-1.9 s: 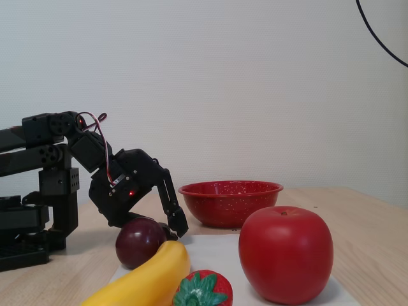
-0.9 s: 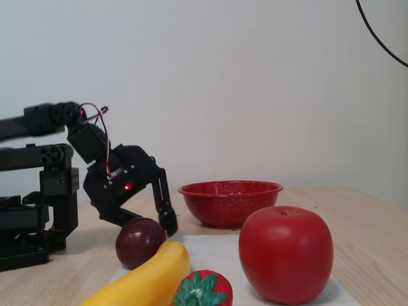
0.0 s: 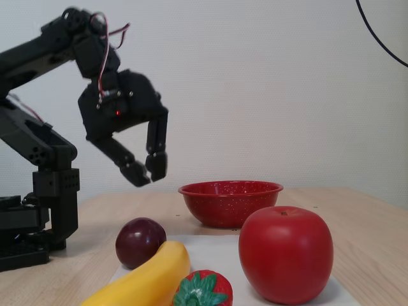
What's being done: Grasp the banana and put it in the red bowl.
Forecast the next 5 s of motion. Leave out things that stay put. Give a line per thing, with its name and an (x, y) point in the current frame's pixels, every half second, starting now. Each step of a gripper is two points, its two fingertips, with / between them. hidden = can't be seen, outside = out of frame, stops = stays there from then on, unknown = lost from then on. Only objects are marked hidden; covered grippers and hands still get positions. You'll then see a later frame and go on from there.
yellow banana: (145, 284) (145, 284) (145, 284) (145, 284) (145, 284) (145, 284) (138, 270) (130, 256) (122, 242) (126, 228) (200, 135)
black robot gripper: (144, 185)/(159, 179) (138, 173)/(156, 170) (149, 170)/(171, 166) (115, 207)/(189, 200) (99, 239)/(200, 238) (113, 269)/(219, 266) (120, 258)/(210, 258) (126, 248)/(200, 249) (133, 237)/(190, 240) (135, 224)/(196, 226) (194, 157)/(244, 140)

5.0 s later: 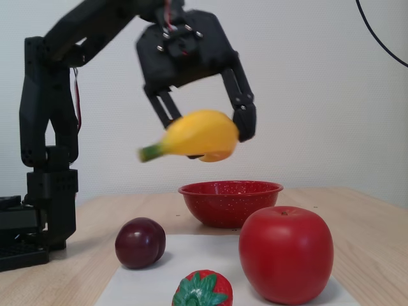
yellow banana: (200, 135) (216, 137) (222, 144) (234, 158) (234, 175) (223, 186) stops
black robot gripper: (194, 157)/(244, 140) (205, 150)/(244, 135) (209, 155)/(240, 139) (223, 171)/(246, 153) (223, 183)/(246, 166) (208, 172)/(237, 157) (207, 149)/(216, 145) (198, 127)/(208, 122) (195, 157)/(207, 149) (206, 189)/(215, 180) (215, 208)/(222, 197)

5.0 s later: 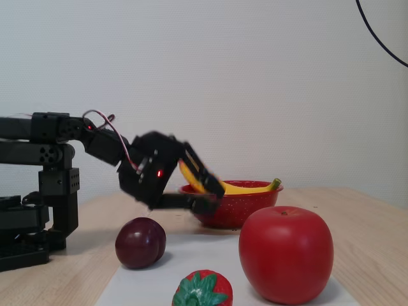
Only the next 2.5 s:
black robot gripper: (215, 208)/(222, 197) (178, 244)/(187, 236) (173, 244)/(183, 235) stops

